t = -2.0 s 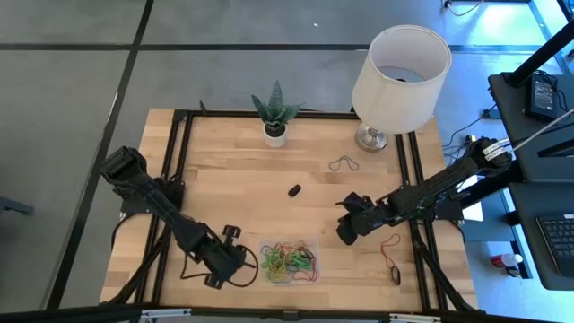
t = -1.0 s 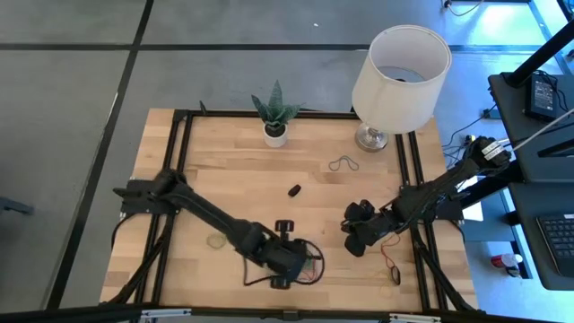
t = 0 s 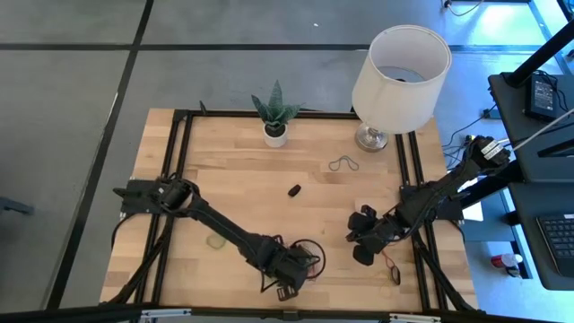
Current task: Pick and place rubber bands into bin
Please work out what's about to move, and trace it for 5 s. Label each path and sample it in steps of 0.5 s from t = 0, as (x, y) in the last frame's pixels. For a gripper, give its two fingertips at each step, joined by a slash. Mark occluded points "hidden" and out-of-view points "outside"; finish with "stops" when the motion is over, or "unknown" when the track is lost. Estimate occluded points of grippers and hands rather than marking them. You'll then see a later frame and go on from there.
robot's left gripper: (288, 267)/(290, 275) (297, 247)/(300, 254) (299, 238)/(299, 238) (272, 212)/(272, 212) (244, 205)/(244, 205) (236, 207)/(236, 207) stops
robot's right gripper: (347, 239)/(347, 239) (349, 245)/(349, 245) (345, 246)/(345, 246) (330, 226)/(330, 226) (300, 196)/(301, 195) (286, 197)/(292, 191) (288, 197)/(294, 191) (292, 202)/(292, 201) (297, 244)/(297, 244) (291, 266)/(292, 265) (293, 267)/(295, 262)

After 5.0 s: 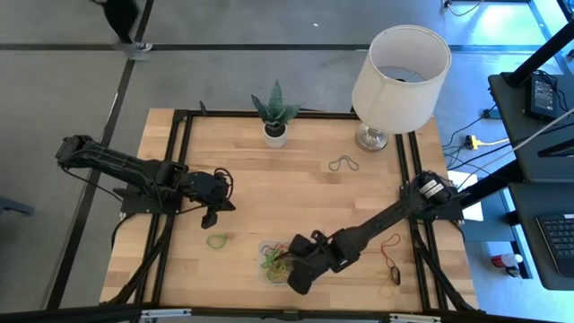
robot's left gripper: (235, 209)/(235, 210) (235, 209)/(235, 210) (236, 209)/(236, 209) (239, 208)/(239, 209) (245, 208)/(245, 209) (245, 209)/(245, 209) (244, 209)/(244, 209) (240, 208)/(240, 208) (243, 200)/(243, 201) (244, 193)/(244, 193) (242, 196)/(242, 196)
robot's right gripper: (293, 267)/(295, 262) (289, 264)/(294, 255) (301, 244)/(301, 243) (331, 239)/(331, 239) (372, 233)/(372, 233) (392, 240)/(393, 240) (382, 252)/(386, 249) (381, 255)/(385, 253) (365, 252)/(365, 252) (314, 253)/(314, 253) (277, 257)/(277, 257)

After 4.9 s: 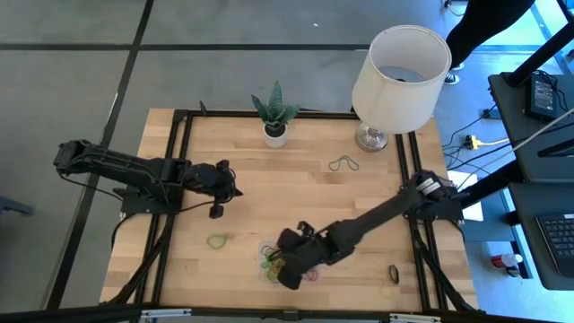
robot's left gripper: (243, 194)/(243, 194) (236, 203)/(236, 203) stops
robot's right gripper: (282, 255)/(282, 255) (270, 263)/(270, 263) (269, 261)/(270, 257) (277, 257)/(279, 252) (276, 265)/(276, 262) (275, 260)/(275, 259) (277, 270)/(278, 262) (277, 262)/(278, 257) stops

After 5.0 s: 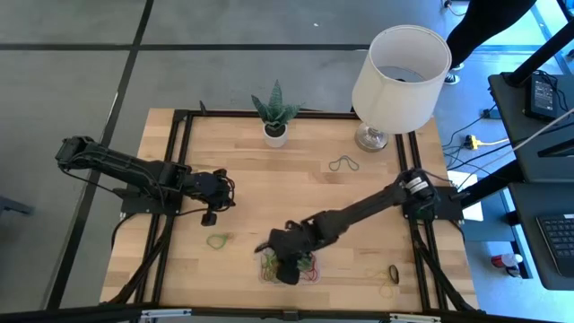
dark green rubber band: (343, 163) (343, 163) (343, 163) (343, 163) (343, 163) (343, 163) (343, 164) (339, 169) (327, 183) (304, 213) (280, 242)
robot's left gripper: (235, 205)/(235, 205) (236, 205)/(236, 205) (237, 205)/(237, 205) (239, 200)/(239, 201) (242, 185)/(242, 185) (242, 179)/(242, 179) (245, 176)/(245, 176) (245, 175)/(245, 175) (243, 181)/(243, 181) (238, 187)/(238, 188) (237, 189)/(237, 189)
robot's right gripper: (279, 264)/(280, 259) (285, 256)/(285, 255) (301, 239)/(301, 239) (325, 206)/(325, 205) (359, 173)/(361, 172) (355, 168)/(365, 162) (347, 168)/(355, 161) (347, 162)/(347, 162) (340, 168)/(340, 168) (311, 184)/(311, 184) (272, 243)/(272, 243)

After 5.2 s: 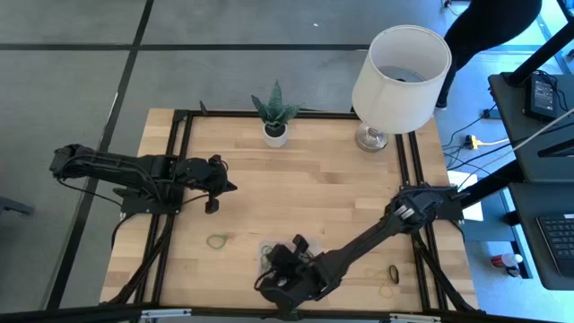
robot's left gripper: (237, 189)/(237, 189) (237, 189)/(237, 189) (237, 191)/(237, 191) (237, 197)/(237, 197) (231, 215)/(231, 215) (218, 227)/(219, 229) (209, 234)/(212, 239) (211, 241)/(211, 241) (226, 240)/(226, 240) (269, 243)/(269, 244) (297, 257)/(297, 257)
robot's right gripper: (267, 256)/(267, 256) (274, 262)/(275, 260) (275, 263)/(283, 255) (305, 259)/(307, 256) (337, 277)/(337, 277) (351, 297)/(351, 297) (354, 299)/(355, 298) stops

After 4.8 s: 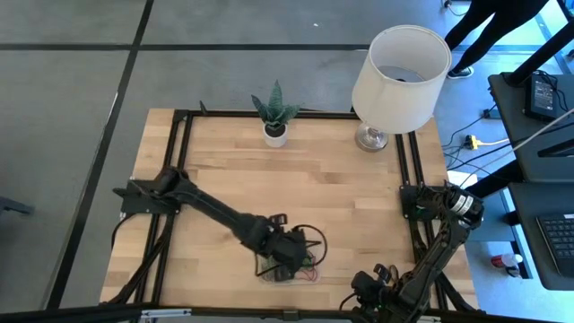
robot's left gripper: (290, 248)/(290, 249) (299, 274)/(299, 275) (302, 267)/(301, 275) (302, 269)/(301, 270) (272, 250)/(272, 250) (244, 232)/(244, 232) (243, 221)/(243, 221) (246, 212)/(246, 212) (250, 199)/(250, 199) (248, 190)/(248, 190) (238, 190)/(238, 190)
robot's right gripper: (356, 295)/(356, 293) (355, 295)/(356, 294) (355, 296)/(356, 295) (354, 296)/(355, 295) (361, 287)/(361, 287) (363, 283)/(364, 282) (365, 279)/(367, 278) (365, 276)/(370, 274) (363, 274)/(364, 274) (339, 267)/(339, 267) (298, 261)/(298, 261)

